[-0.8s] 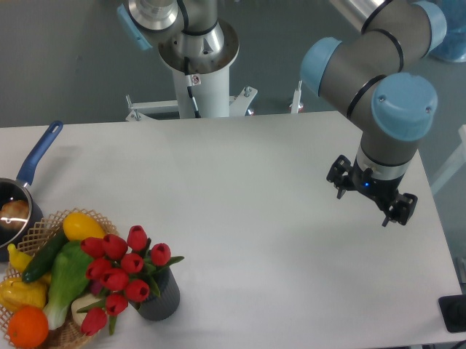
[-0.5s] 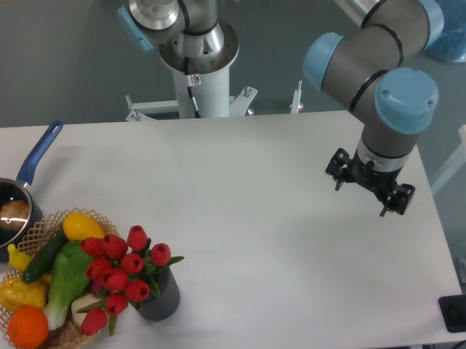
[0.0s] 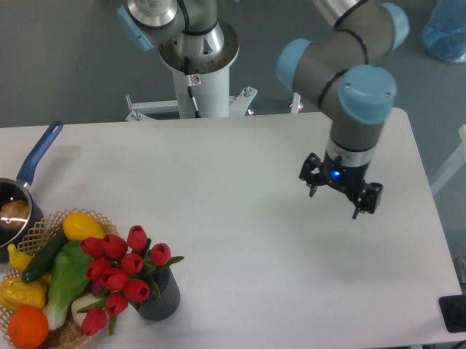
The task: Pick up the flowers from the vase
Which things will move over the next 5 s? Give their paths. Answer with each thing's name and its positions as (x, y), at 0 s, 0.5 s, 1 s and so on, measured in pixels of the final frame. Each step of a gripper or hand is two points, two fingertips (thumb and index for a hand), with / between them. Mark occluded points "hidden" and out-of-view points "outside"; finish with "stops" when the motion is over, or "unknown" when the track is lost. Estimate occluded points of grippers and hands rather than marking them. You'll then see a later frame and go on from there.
red tulip bouquet: (127, 278) (127, 278) (127, 278) (127, 278) (127, 278) (127, 278) (125, 278) (114, 273) (129, 279) (137, 273) (147, 262)
dark ribbed vase: (149, 284) (149, 284) (149, 284) (149, 284) (149, 284) (149, 284) (149, 284) (146, 281) (144, 274) (155, 271) (156, 271)
gripper: (355, 212)/(315, 193) (316, 215)/(274, 198) (282, 214)/(239, 197) (227, 236)/(186, 208) (189, 258)/(154, 224) (182, 269)/(148, 233) (160, 273)/(129, 236) (136, 264)/(126, 251) (139, 258)/(139, 258) (147, 253)/(147, 253) (150, 244)/(150, 244)

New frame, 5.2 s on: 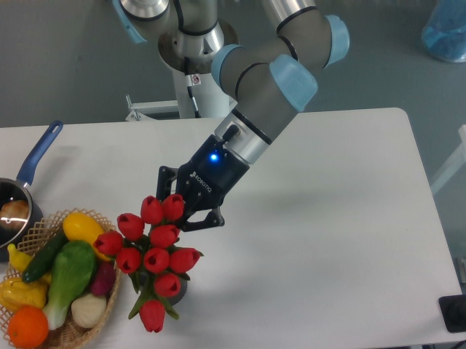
red tulip bouquet: (151, 257) (165, 246) (183, 232) (209, 215) (249, 206) (293, 199) (334, 192) (367, 186) (382, 192) (359, 221) (332, 236)
dark ribbed vase: (156, 271) (156, 271) (156, 271) (156, 271) (156, 271) (156, 271) (156, 271) (156, 271) (155, 269) (154, 264) (175, 258)
human hand: outside outside outside outside outside outside outside outside outside (139, 289)/(185, 262) (161, 297)/(202, 274)
gripper: (155, 239)/(155, 239) (165, 226)/(165, 226) (177, 217)/(177, 217) (195, 204)/(195, 204) (217, 187)/(217, 187) (259, 176)/(259, 176) (307, 189)/(307, 189) (356, 174)/(356, 174) (368, 180)/(368, 180) (336, 210)/(336, 210) (326, 208)/(326, 208)

